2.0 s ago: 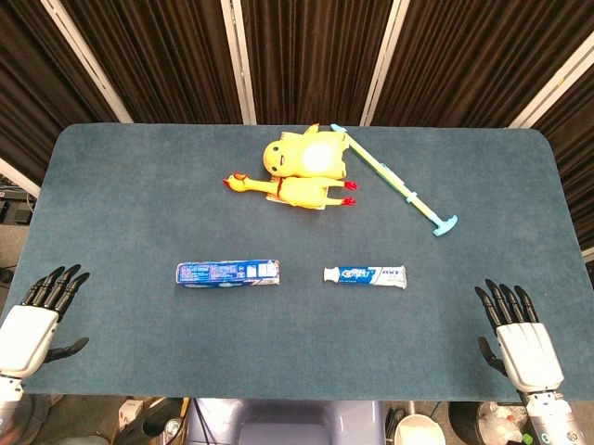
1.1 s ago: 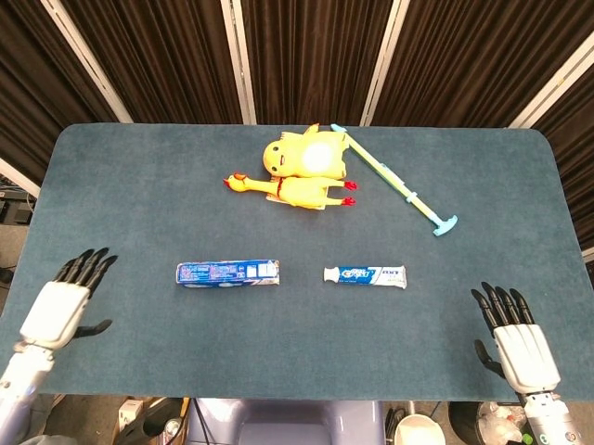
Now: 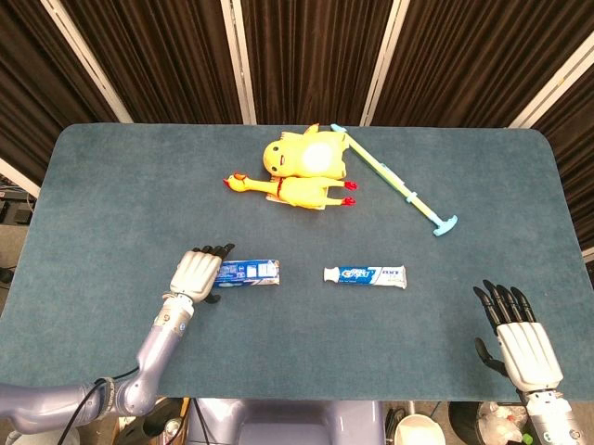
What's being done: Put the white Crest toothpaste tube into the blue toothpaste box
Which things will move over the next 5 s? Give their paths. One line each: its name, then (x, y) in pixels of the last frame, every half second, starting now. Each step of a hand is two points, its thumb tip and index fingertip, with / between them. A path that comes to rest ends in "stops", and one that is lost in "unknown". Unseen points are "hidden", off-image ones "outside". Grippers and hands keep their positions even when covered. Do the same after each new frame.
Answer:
blue toothpaste box: (228, 273) (229, 277) (229, 272) (230, 260) (213, 246) (206, 245) (205, 245) (206, 246) (212, 249) (228, 252) (245, 252)
white Crest toothpaste tube: (365, 276) (365, 276) (365, 276) (365, 276) (365, 276) (365, 276) (365, 276) (360, 276) (356, 279) (365, 258) (373, 219)
left robot hand: (219, 297)/(234, 245) (219, 296)/(231, 253) (216, 292)/(225, 257) (213, 280)/(223, 246) (199, 265)/(204, 232) (194, 265)/(198, 231) (193, 265)/(197, 231) (194, 266)/(197, 231) (202, 269)/(204, 235) (219, 270)/(222, 238) (235, 270)/(240, 239)
right robot hand: (477, 338)/(474, 287) (476, 338)/(473, 287) (477, 337)/(474, 285) (475, 331)/(472, 280) (440, 308)/(430, 260) (412, 297)/(398, 254) (399, 292)/(386, 257) (391, 291)/(381, 263) (385, 288)/(378, 264) (394, 268)/(387, 242) (406, 231)/(400, 203)

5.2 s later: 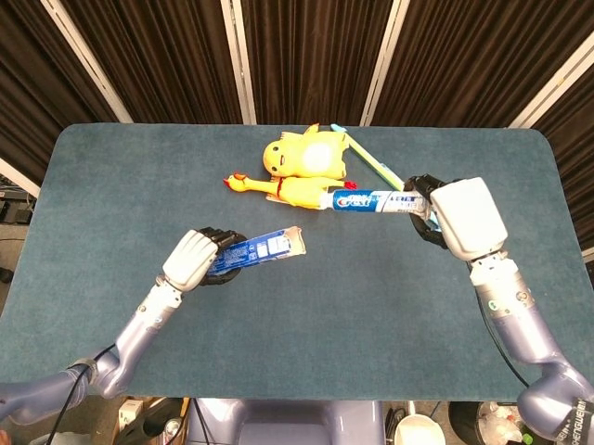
blue toothpaste box: (251, 251) (260, 247) (249, 240) (253, 241) (265, 243) (271, 247) (273, 252) (277, 254) (281, 255) (305, 254) (324, 253)
white Crest toothpaste tube: (375, 201) (378, 201) (375, 215) (371, 222) (369, 222) (363, 237) (359, 245) stops
left robot hand: (240, 269)/(246, 239) (248, 263)/(255, 234) (239, 256)/(245, 227) (242, 257)/(249, 228) (251, 259)/(258, 230) (260, 261)/(269, 232) (265, 267)/(275, 237) (270, 269)/(278, 239) (276, 270)/(280, 240) (295, 271)/(301, 240) (312, 271)/(319, 239)
right robot hand: (410, 213)/(406, 185) (416, 213)/(409, 185) (414, 225)/(406, 198) (410, 231)/(402, 203) (408, 231)/(400, 204) (404, 245)/(394, 219) (399, 251)/(388, 225) (397, 252)/(387, 226) stops

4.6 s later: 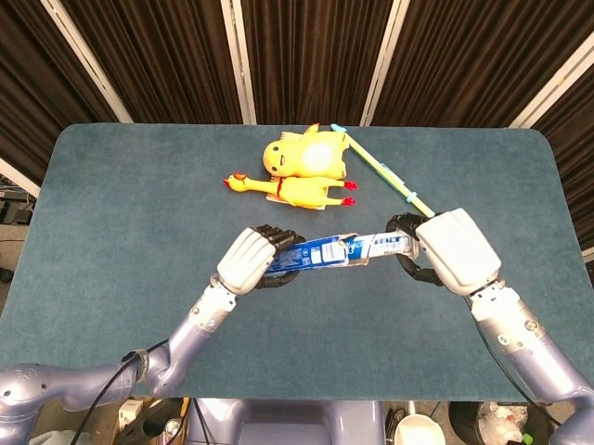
blue toothpaste box: (311, 254) (328, 253) (343, 251) (351, 252) (353, 250) (353, 237) (355, 235) (354, 235) (352, 233) (350, 232) (347, 233)
white Crest toothpaste tube: (358, 247) (357, 248) (355, 249) (358, 249) (360, 247) (366, 235) (371, 233) (371, 231) (373, 228) stops
left robot hand: (299, 271)/(305, 240) (316, 271)/(323, 239) (334, 268)/(341, 235) (343, 269)/(350, 235) (346, 267)/(352, 233) (343, 256)/(347, 222) (343, 254)/(344, 220) (341, 254)/(343, 221) (337, 252)/(339, 219) (333, 252)/(335, 217) (326, 254)/(329, 218)
right robot hand: (396, 254)/(387, 228) (394, 256)/(386, 230) (391, 256)/(381, 231) (390, 251)/(385, 222) (387, 251)/(379, 201) (402, 244)/(387, 192) (412, 241)/(396, 191) (413, 232)/(401, 163) (422, 228)/(411, 160) (430, 224)/(421, 158) (437, 230)/(430, 159)

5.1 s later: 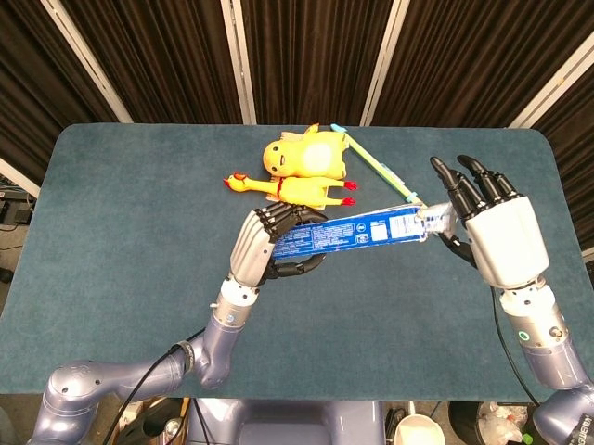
blue toothpaste box: (346, 234) (341, 237) (290, 225) (265, 220) (272, 232) (259, 251) (244, 267) (240, 283) (238, 292) stops
white Crest toothpaste tube: (376, 229) (374, 233) (313, 223) (278, 218) (278, 230) (274, 244) hidden hidden hidden hidden hidden
left robot hand: (325, 255)/(328, 219) (318, 260)/(318, 222) (273, 250)/(268, 208) (251, 246)/(242, 207) (257, 255)/(250, 228) (244, 270)/(243, 245) (230, 284)/(233, 261) (226, 299)/(233, 276) (222, 310)/(232, 267) (195, 312)/(201, 250) (125, 320)/(120, 254)
right robot hand: (439, 232)/(432, 159) (457, 225)/(457, 156) (451, 217)/(456, 149) (448, 212)/(456, 146) (451, 213)/(461, 147) (450, 217)/(461, 150) (443, 219)/(453, 153) (441, 224)/(450, 158) (438, 234)/(447, 169) (451, 270)/(456, 209) (488, 328)/(492, 269)

